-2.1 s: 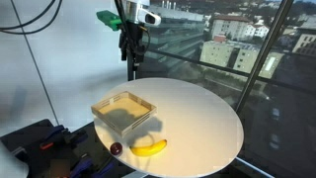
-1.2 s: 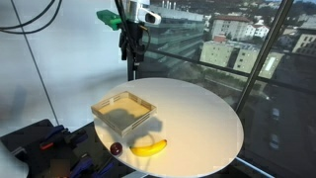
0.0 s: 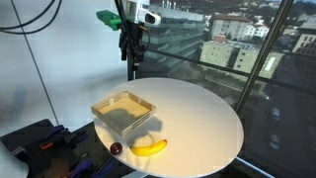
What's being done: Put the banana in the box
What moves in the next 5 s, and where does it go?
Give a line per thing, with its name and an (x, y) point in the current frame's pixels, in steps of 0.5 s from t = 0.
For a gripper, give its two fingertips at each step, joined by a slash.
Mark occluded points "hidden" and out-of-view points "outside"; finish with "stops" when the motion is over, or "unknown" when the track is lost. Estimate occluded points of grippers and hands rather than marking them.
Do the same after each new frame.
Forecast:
gripper: (133, 71)/(124, 61) (136, 71)/(126, 62) (143, 72)/(132, 64) (149, 74)/(139, 66) (153, 79)/(143, 71) (158, 81)/(148, 74) (162, 85)/(152, 77) (165, 90)/(155, 81) (166, 95)/(157, 87) (168, 103)/(158, 94) (167, 109)/(158, 99)

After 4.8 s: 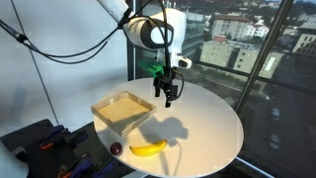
gripper: (167, 107)/(157, 97) (167, 110)/(159, 100) (166, 111)/(159, 101) (166, 111)/(159, 101) (166, 111)/(159, 101) (166, 113)/(159, 102) (164, 115)/(157, 105) (161, 119)/(155, 108) (160, 122)/(153, 111) (158, 126)/(152, 115) (157, 131)/(151, 119)

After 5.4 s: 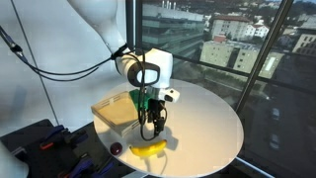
gripper: (155, 136)/(150, 123) (155, 140)/(149, 127) (154, 143)/(148, 130) (155, 145)/(149, 132) (155, 150)/(149, 137) (156, 156)/(150, 141) (155, 158)/(149, 144) (154, 159)/(149, 145) (154, 160)/(148, 145) (152, 160)/(147, 146) (151, 158)/(148, 151)

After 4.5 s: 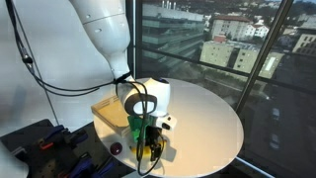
yellow banana: (149, 149) (150, 152) (148, 151) (149, 147) (151, 141) (149, 138) (148, 133) (148, 129) (147, 125) (146, 122) (146, 119)
gripper: (152, 160)/(147, 147) (151, 158)/(148, 151) (150, 156)/(147, 150) (151, 152)/(148, 146) (153, 147)/(150, 141) (152, 143)/(148, 137) (152, 138)/(148, 133) (152, 134)/(148, 129) (151, 130)/(147, 125) (150, 126)/(145, 121) (150, 124)/(145, 119)

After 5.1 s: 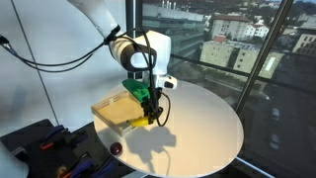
yellow banana: (146, 119) (149, 117) (152, 115) (153, 113) (151, 110) (149, 107) (146, 105) (142, 102) (139, 99) (135, 97) (131, 95)
gripper: (150, 124)/(146, 119) (154, 121)/(149, 117) (158, 120)/(153, 115) (159, 116)/(154, 112) (158, 113)/(153, 109) (157, 108)/(151, 105) (152, 106)/(147, 103) (149, 103)/(143, 100) (146, 100)/(140, 97) (143, 97)/(137, 95) (139, 94)/(133, 92)

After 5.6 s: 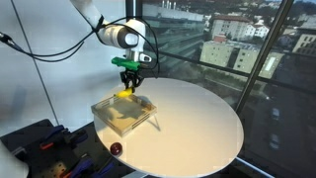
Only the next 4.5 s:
yellow banana: (126, 92) (125, 93) (124, 94) (123, 95) (123, 98) (125, 101) (126, 104) (129, 107) (134, 111) (138, 114)
gripper: (133, 93)/(127, 91) (132, 93)/(126, 91) (131, 93)/(126, 91) (131, 95)/(125, 93) (131, 97)/(125, 95) (132, 101)/(126, 99) (133, 104)/(128, 102) (134, 107)/(129, 105) (134, 108)/(129, 106) (138, 108)/(127, 104)

